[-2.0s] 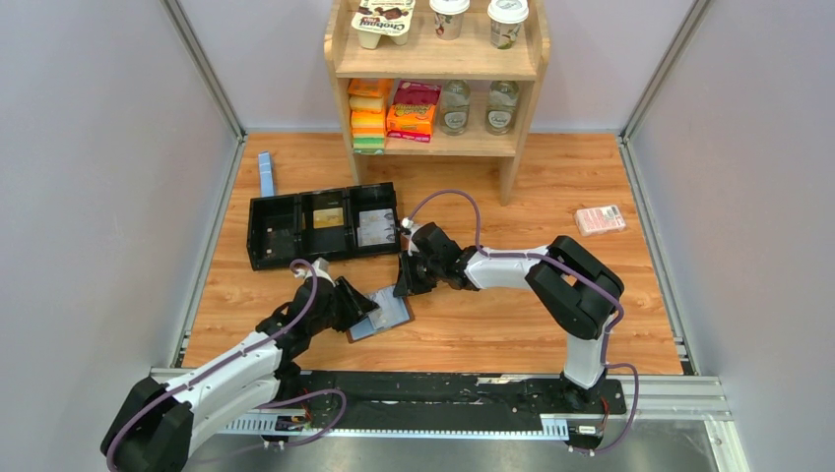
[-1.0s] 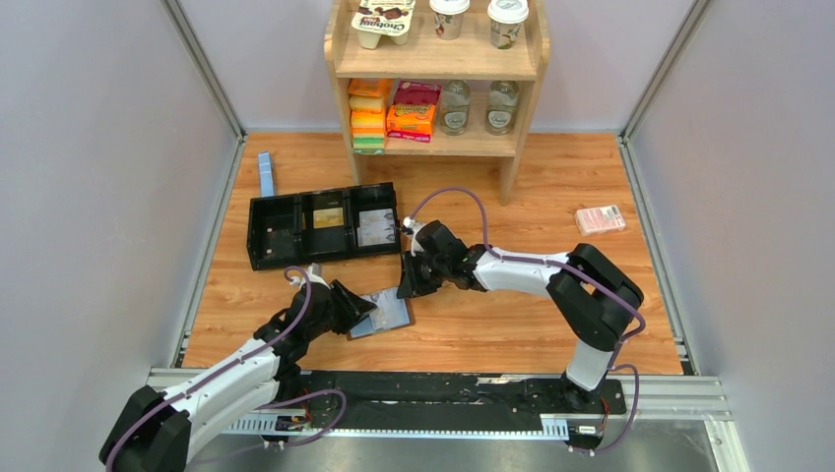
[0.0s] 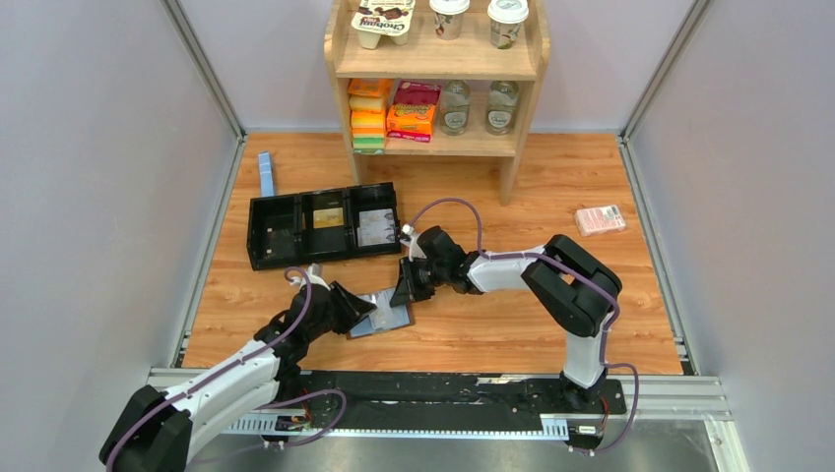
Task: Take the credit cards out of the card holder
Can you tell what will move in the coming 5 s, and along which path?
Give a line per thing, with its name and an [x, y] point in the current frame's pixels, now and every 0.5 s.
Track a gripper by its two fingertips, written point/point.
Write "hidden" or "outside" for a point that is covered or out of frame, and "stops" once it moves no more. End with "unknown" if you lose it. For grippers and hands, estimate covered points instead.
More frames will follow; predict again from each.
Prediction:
white credit card: [388, 310] [378, 308] [366, 305] [369, 292] [386, 285] [388, 277] [379, 242] [370, 233] [372, 229] stops
robot's left gripper: [369, 310]/[374, 305] [369, 305]/[369, 305] [356, 300]/[356, 300] [364, 285]/[364, 285] [387, 284]/[387, 284] [384, 271]/[388, 276] [283, 242]/[316, 247] [276, 249]/[310, 251] [311, 256]/[340, 261] [343, 278]/[365, 278] [361, 301]/[378, 299]
robot's right gripper: [392, 303]/[393, 303] [393, 302]/[394, 302] [398, 299]/[399, 298] [398, 284]/[413, 275] [401, 285]/[409, 263] [401, 281]/[401, 281] [386, 237]/[386, 237] [373, 229]/[373, 229] [375, 229]/[382, 227] [401, 231]/[418, 227] [411, 288]/[421, 285]

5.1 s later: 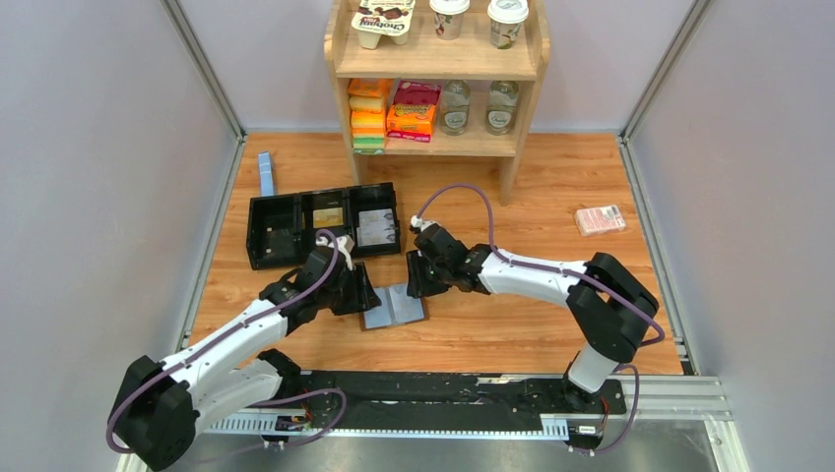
robot's left gripper: [363, 304]/[380, 301] [367, 315]/[378, 312] [369, 315]/[379, 312] [371, 315]/[379, 312] [374, 314]/[383, 311] [373, 314]/[381, 311] [351, 310]/[362, 306] [356, 302]/[366, 297] [374, 295]/[385, 290] [379, 300]/[390, 294] [380, 303]/[390, 296]
robot's right gripper: [409, 292]/[419, 290] [409, 302]/[418, 299] [406, 298]/[419, 294] [405, 301]/[414, 298] [397, 304]/[405, 301] [384, 309]/[396, 304] [366, 311]/[379, 305] [367, 300]/[380, 295] [407, 290]/[414, 288] [410, 295]/[413, 294] [403, 298]/[406, 298]

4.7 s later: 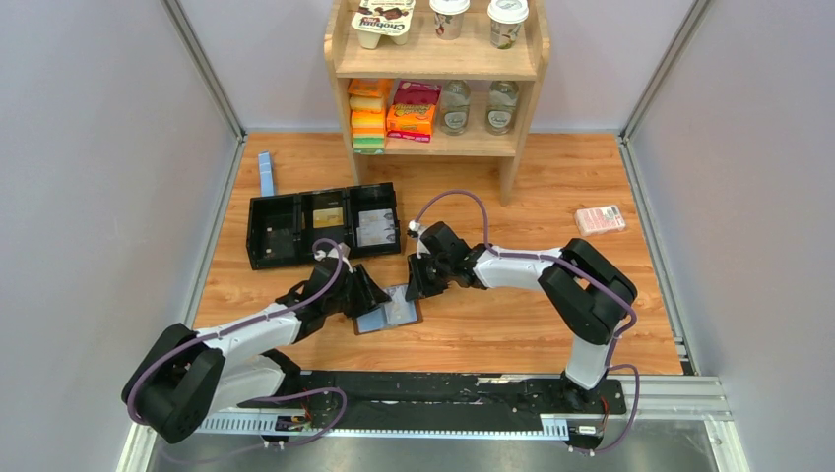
white credit card: [397, 306] [394, 306] [395, 304] [395, 304] [387, 306] [370, 312] [351, 303] [362, 285] [382, 282] [383, 284] [377, 262]
robot's left gripper: [379, 303]/[390, 297] [381, 302]/[389, 296] [382, 295]/[386, 293] [385, 295]/[387, 294] [379, 298]/[379, 298] [362, 307]/[362, 307] [347, 300]/[347, 300] [360, 281]/[360, 281] [379, 278]/[379, 278] [383, 281]/[383, 281] [331, 232]/[355, 254]
robot's right gripper: [407, 298]/[409, 297] [403, 298]/[405, 297] [401, 297]/[404, 296] [402, 296]/[405, 295] [400, 295]/[402, 295] [400, 295]/[401, 295] [401, 294]/[403, 293] [400, 276]/[415, 265] [402, 283]/[407, 258] [395, 279]/[395, 279] [386, 257]/[386, 257]

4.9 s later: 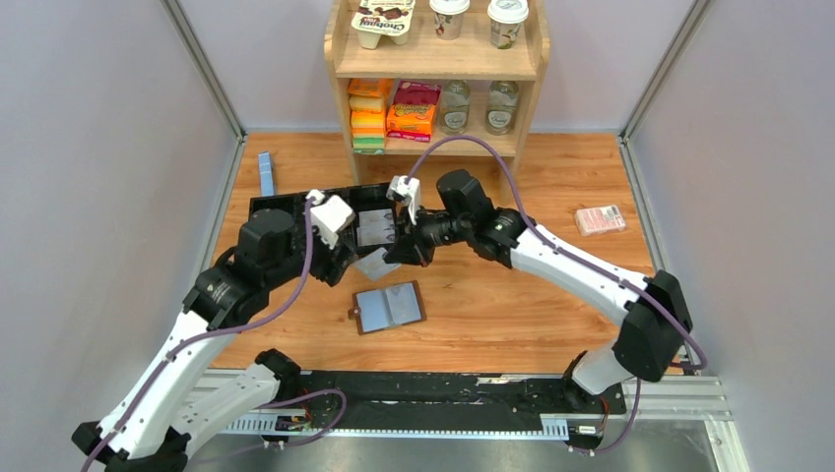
white credit card: [377, 265] [374, 242] [374, 228] stops
robot's left gripper: [333, 233]/[356, 255] [241, 254]/[279, 248] [270, 268]/[304, 262] [317, 280]/[347, 276] [346, 297]/[368, 294] [358, 310]/[374, 308] [360, 313]/[375, 311] [362, 312]/[377, 310] [348, 303]/[362, 298] [348, 299]/[362, 294] [345, 293]/[359, 287]
robot's right gripper: [386, 258]/[386, 258] [380, 222]/[380, 222] [370, 227]/[372, 227] [383, 213]/[402, 209] [407, 266]/[419, 264] [404, 297]/[412, 295] [397, 302]/[406, 299] [380, 307]/[390, 304] [366, 316]/[381, 311] [363, 315]/[380, 307] [361, 313]/[375, 307]

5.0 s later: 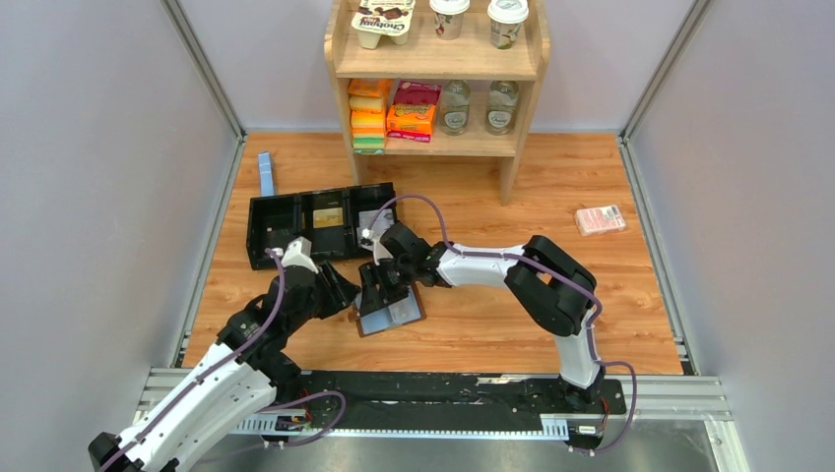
white credit card: [402, 305] [401, 304] [400, 305] [399, 305] [398, 306] [395, 308] [393, 305] [391, 303] [374, 301] [354, 295] [371, 280]
robot's left gripper: [345, 294]/[359, 287] [365, 293]/[378, 286] [379, 302]/[391, 295] [381, 305]/[393, 298] [381, 305]/[392, 298] [384, 304]/[393, 298] [382, 294]/[388, 289] [385, 295]/[385, 295] [370, 294]/[370, 294] [349, 292]/[349, 292] [369, 276]/[369, 276]
robot's right gripper: [362, 311]/[375, 306] [397, 275]/[404, 272] [411, 294]/[417, 293] [408, 293]/[415, 291] [405, 297]/[409, 296] [402, 298]/[405, 297] [400, 298]/[403, 297] [399, 299]/[402, 298] [399, 299]/[402, 298] [402, 298]/[407, 296] [397, 277]/[411, 260]

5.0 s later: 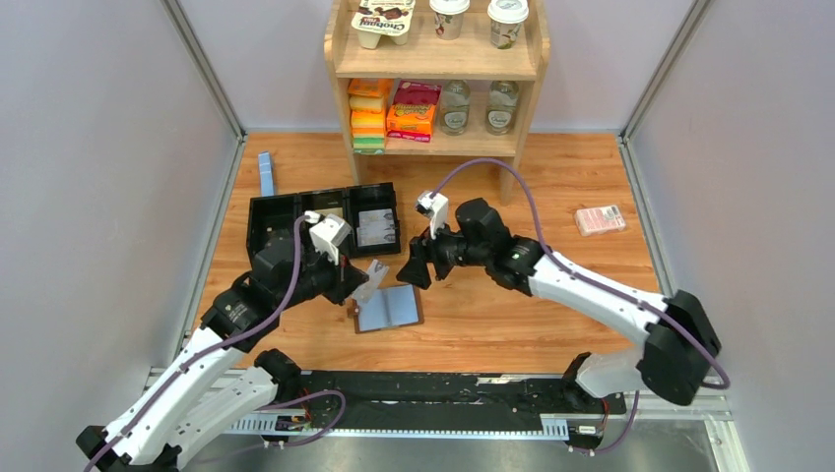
white credit card: [370, 280] [384, 284] [382, 253] [374, 226] stops
robot's left gripper: [368, 276]/[368, 276] [386, 280]/[386, 280] [341, 246]/[361, 263] [265, 254]/[303, 257] [276, 254]/[313, 258] [318, 270]/[347, 273] [349, 299]/[371, 299] [360, 313]/[377, 313] [371, 315]/[384, 314] [353, 313]/[369, 313] [335, 319]/[349, 319]
robot's right gripper: [397, 277]/[411, 260] [397, 276]/[398, 269] [390, 252]/[390, 252] [379, 218]/[379, 218] [372, 227]/[380, 226] [384, 232]/[406, 224] [402, 293]/[415, 287] [404, 305]/[415, 300] [403, 308]/[404, 307] stops

